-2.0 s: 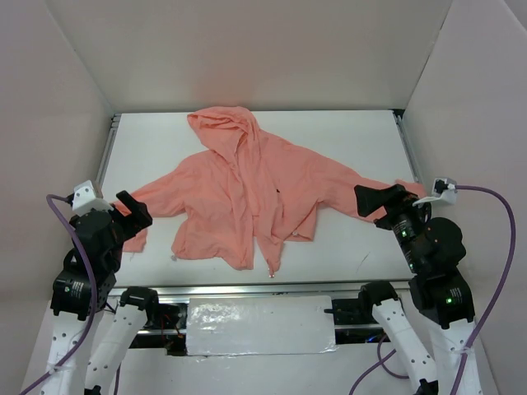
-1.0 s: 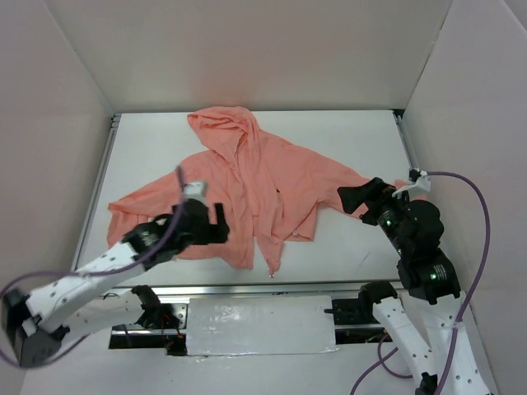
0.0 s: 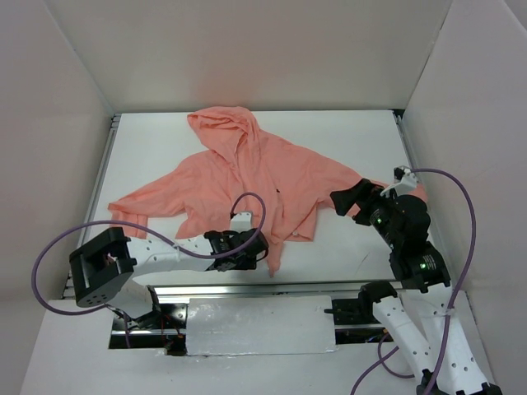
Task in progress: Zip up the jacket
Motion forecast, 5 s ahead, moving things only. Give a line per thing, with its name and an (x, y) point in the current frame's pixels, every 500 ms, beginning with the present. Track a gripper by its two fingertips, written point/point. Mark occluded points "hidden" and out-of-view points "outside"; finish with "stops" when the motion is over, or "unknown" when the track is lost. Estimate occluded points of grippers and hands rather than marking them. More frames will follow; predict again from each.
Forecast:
robot's left gripper: (238, 260)/(252, 261) (240, 263)/(248, 264) (247, 263)/(247, 263) (238, 250)/(238, 250) (239, 249)/(239, 249) (236, 253)/(236, 253) (235, 253)/(235, 253) (234, 254)/(234, 254) (233, 254)/(233, 254) (233, 245)/(233, 245) (226, 235)/(226, 235)
robot's right gripper: (332, 193)/(356, 199) (330, 193)/(354, 199) (314, 199)/(335, 200) (272, 244)/(282, 240) (262, 251)/(271, 247) (273, 251)/(282, 247) (275, 265)/(285, 260) (268, 266)/(273, 263) (261, 268)/(261, 268) (247, 230)/(247, 230) (244, 215)/(244, 215)

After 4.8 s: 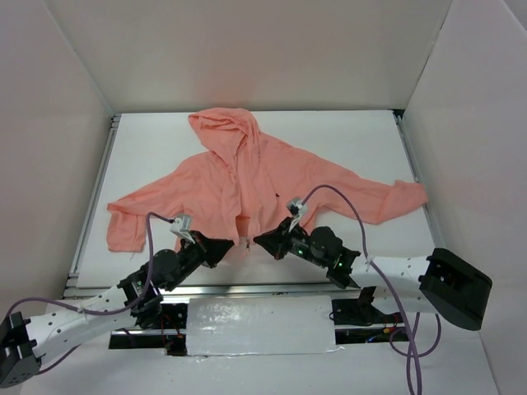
robot's left gripper: (232, 240)/(232, 240) (222, 231)/(222, 231) (229, 226)/(229, 226) (232, 227)/(232, 227) (234, 228)/(234, 228) (233, 227)/(233, 227) (233, 227)/(233, 227) (234, 228)/(234, 228) (235, 230)/(235, 230) (237, 232)/(237, 232) (238, 235)/(238, 235)
robot's right gripper: (254, 236)/(254, 236) (256, 220)/(256, 220) (255, 234)/(255, 234) (252, 235)/(252, 235) (250, 232)/(250, 232) stops

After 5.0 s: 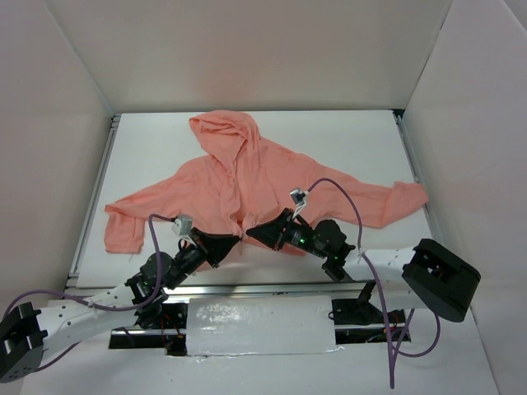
robot's left gripper: (238, 236)/(238, 236) (241, 237)/(241, 237) (243, 238)/(243, 238) (247, 241)/(247, 241) (248, 240)/(248, 240) (251, 242)/(251, 242) (249, 242)/(250, 242) (253, 245)/(253, 245) stops
robot's right gripper: (247, 230)/(247, 230) (249, 229)/(249, 229) (252, 227)/(252, 227) (254, 225)/(254, 225) (256, 228)/(256, 228) (257, 225)/(257, 225) (255, 227)/(256, 226) (258, 237)/(263, 234) (265, 238)/(274, 236) (265, 260)/(275, 253) (258, 268)/(266, 259)

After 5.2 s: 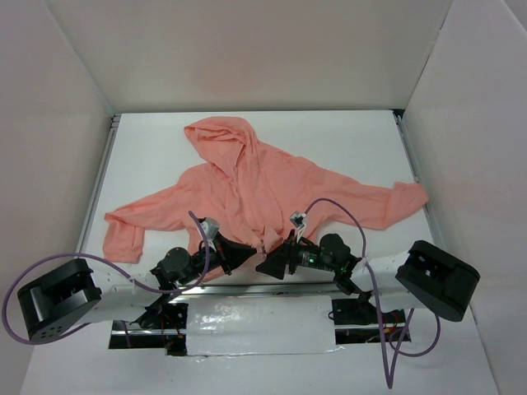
salmon hooded jacket: (259, 200) (259, 200) (259, 200) (259, 200) (259, 201) (259, 203) (259, 205) (265, 196) (279, 186) (282, 195) (282, 196)
robot's left gripper: (256, 248)/(256, 248) (256, 249)/(256, 249) (255, 249)/(255, 249) (255, 250)/(255, 250) (258, 258)/(258, 258) (261, 272)/(261, 272) (262, 271)/(262, 271) (254, 254)/(254, 254) (228, 257)/(248, 265) (206, 220)/(233, 219) (135, 187)/(165, 173)
robot's right gripper: (256, 267)/(263, 257) (255, 268)/(259, 264) (257, 264)/(257, 264) (252, 252)/(252, 252) (253, 242)/(253, 242) (252, 238)/(252, 238) (244, 201)/(244, 201) (272, 96)/(272, 96) (285, 50)/(293, 59) (303, 59)/(320, 71) (351, 150)/(379, 154)

